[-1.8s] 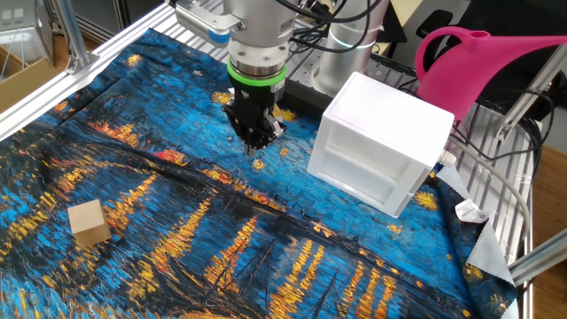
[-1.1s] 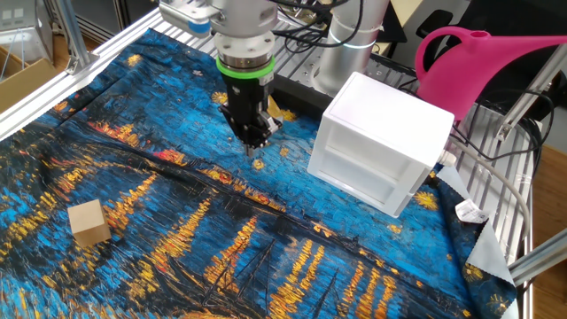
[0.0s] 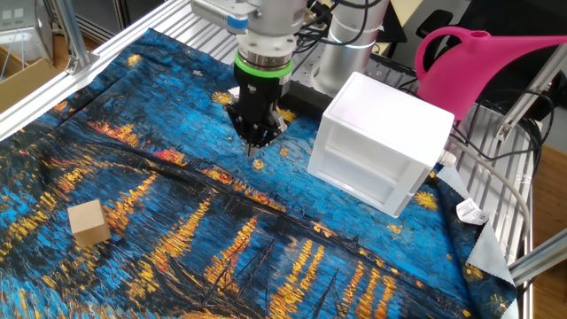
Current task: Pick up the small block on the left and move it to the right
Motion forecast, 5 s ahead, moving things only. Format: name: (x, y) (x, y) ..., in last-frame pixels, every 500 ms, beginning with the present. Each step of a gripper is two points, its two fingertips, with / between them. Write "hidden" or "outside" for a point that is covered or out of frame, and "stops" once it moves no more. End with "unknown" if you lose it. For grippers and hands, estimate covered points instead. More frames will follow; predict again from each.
black two-finger gripper: (247, 155)/(251, 157) (247, 155)/(250, 157) (247, 154)/(250, 156) (246, 155)/(250, 157) (246, 159)/(250, 162) (245, 159)/(256, 167) (229, 158)/(245, 169) (205, 162)/(219, 172) (180, 167)/(193, 178) (156, 172)/(168, 183) (131, 175)/(141, 186)

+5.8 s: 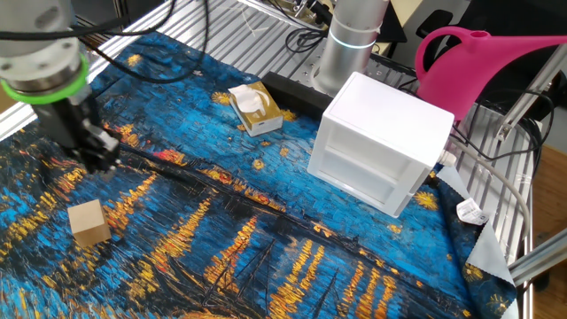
black two-finger gripper: (91, 172)/(100, 183) (66, 170)/(74, 181) (50, 173)/(56, 183) (51, 178)/(56, 186) (53, 183)/(56, 188) (56, 186)/(59, 190) (66, 187)/(69, 191) (77, 189)/(79, 192) (73, 192)/(76, 195) (67, 195)/(69, 199) (62, 198)/(65, 201)

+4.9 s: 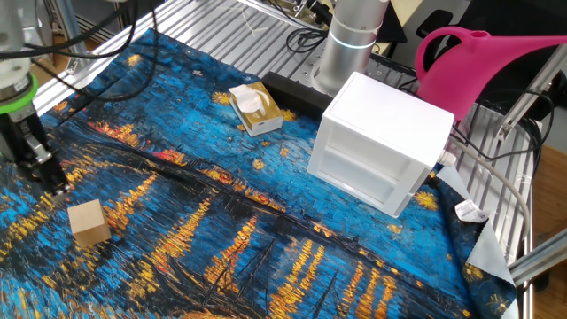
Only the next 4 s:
black two-finger gripper: (61, 198)/(64, 202) (67, 196)/(70, 199) (74, 194)/(76, 198) (71, 195)/(74, 198) (74, 197)/(76, 201) (76, 199)/(78, 203) (77, 202)/(80, 205) stops

